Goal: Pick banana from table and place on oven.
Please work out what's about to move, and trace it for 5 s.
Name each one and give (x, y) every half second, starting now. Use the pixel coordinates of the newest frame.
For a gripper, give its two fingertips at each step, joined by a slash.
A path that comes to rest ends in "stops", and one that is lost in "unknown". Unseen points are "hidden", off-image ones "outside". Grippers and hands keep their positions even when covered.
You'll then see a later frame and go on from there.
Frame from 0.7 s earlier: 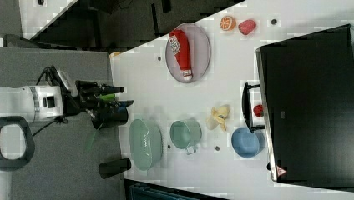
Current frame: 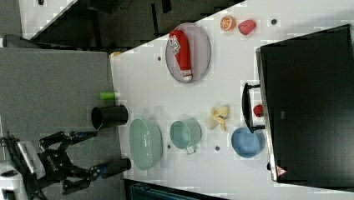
peeled plush banana: (218, 117) (218, 117) (217, 116) (215, 115) (214, 114) (209, 115) (195, 116) (162, 119) (177, 120) (266, 119) (299, 121)
black two-finger gripper: (97, 133)/(117, 162) (152, 116)/(167, 138) (183, 109)/(196, 126) (196, 109)/(206, 121) (208, 109)/(217, 116) (208, 111)/(215, 116) (195, 113)/(203, 119) (161, 116)/(172, 122) (176, 117)/(188, 124) (266, 116)/(275, 128) (301, 118)/(311, 134)

